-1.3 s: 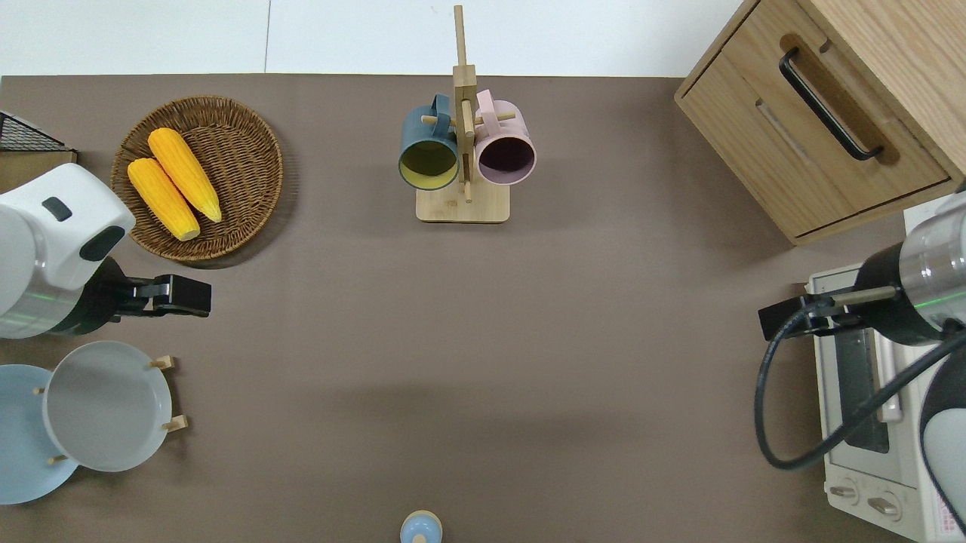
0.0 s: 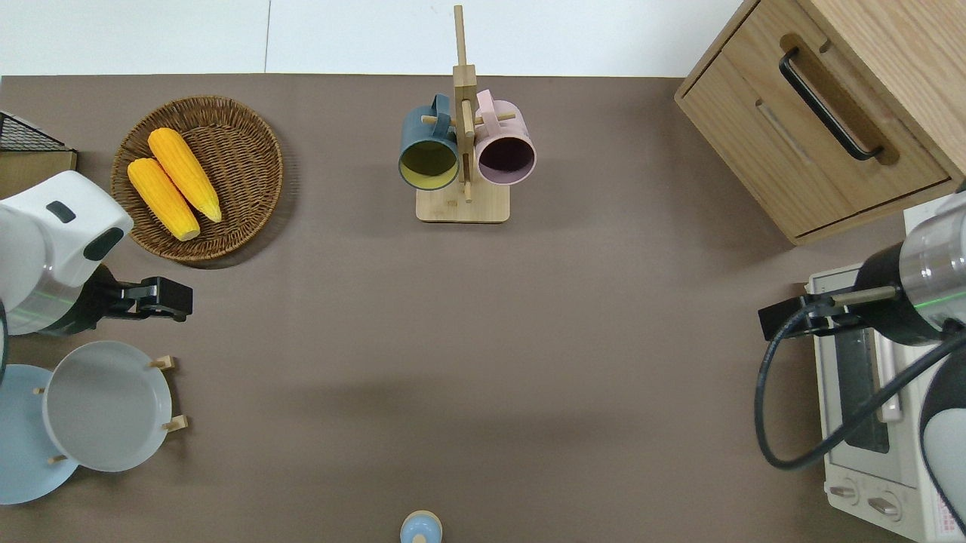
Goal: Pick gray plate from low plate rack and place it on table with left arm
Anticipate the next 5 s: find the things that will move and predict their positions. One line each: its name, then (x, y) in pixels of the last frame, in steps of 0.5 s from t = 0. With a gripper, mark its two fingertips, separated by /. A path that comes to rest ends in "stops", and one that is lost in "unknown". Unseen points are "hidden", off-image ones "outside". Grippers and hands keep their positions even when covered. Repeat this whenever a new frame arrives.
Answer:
gray plate: (107, 406) (107, 406) (107, 406) (108, 406) (107, 404) (127, 397) (162, 386) (197, 376) (270, 375) (322, 368) (329, 357)
left gripper: (192, 300)/(187, 308) (139, 333)/(128, 344) (108, 362)/(92, 376) (95, 379)/(83, 393) (79, 381)/(70, 394) (94, 375)/(85, 387) (127, 367)/(118, 379) (161, 358)/(152, 370) (235, 357)/(226, 370) (288, 347)/(280, 361) (275, 311)/(268, 326)

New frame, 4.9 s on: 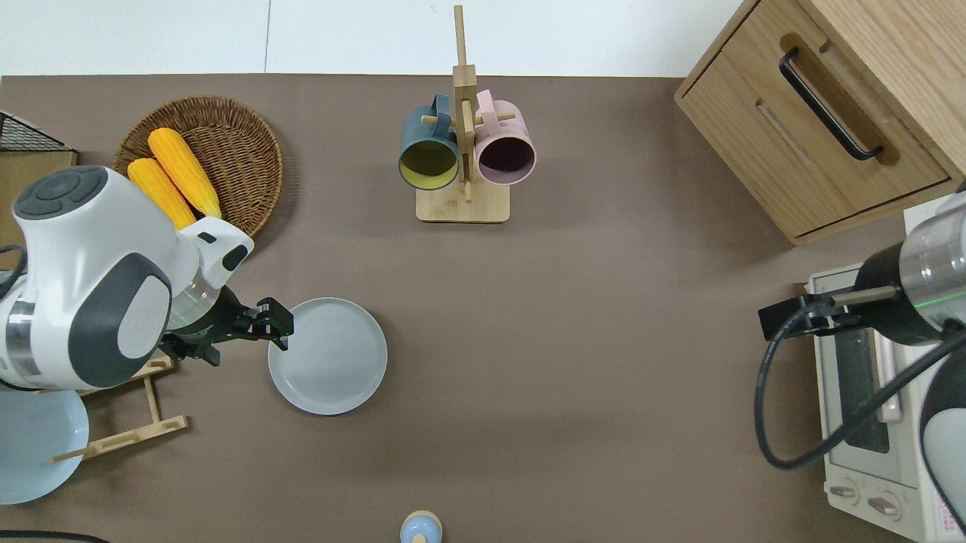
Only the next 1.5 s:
left gripper: (291, 327)/(284, 342) (245, 277)/(240, 291) (219, 262)/(216, 272) (193, 264)/(192, 271)

